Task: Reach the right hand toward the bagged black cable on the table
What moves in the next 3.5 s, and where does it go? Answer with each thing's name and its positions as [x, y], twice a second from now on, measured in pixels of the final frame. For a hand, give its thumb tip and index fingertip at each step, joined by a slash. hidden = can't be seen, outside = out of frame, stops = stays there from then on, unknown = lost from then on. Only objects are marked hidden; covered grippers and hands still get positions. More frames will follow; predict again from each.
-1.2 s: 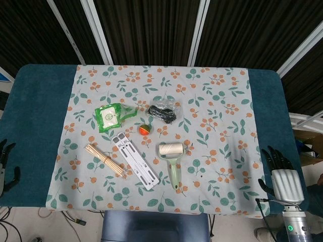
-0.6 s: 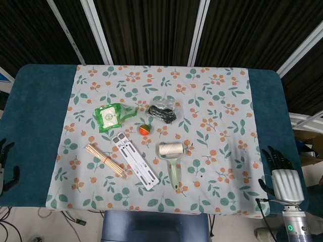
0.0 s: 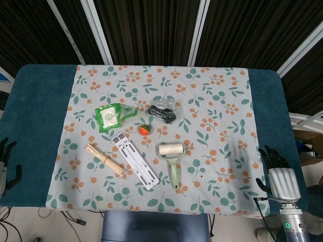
left robot hand: [19, 166]/[16, 142] [17, 165]/[13, 142] [16, 166]/[12, 142] [13, 166]/[9, 142] [10, 165]/[5, 142] [9, 165]/[4, 143] [7, 166]/[2, 143] [7, 166]/[2, 144]
right robot hand: [257, 179]/[259, 149] [237, 161]/[236, 131] [203, 139]/[199, 108] [172, 132]/[168, 104] [162, 128]/[158, 101] [159, 126]/[156, 106] [162, 122]/[160, 109] [164, 119]/[163, 107]

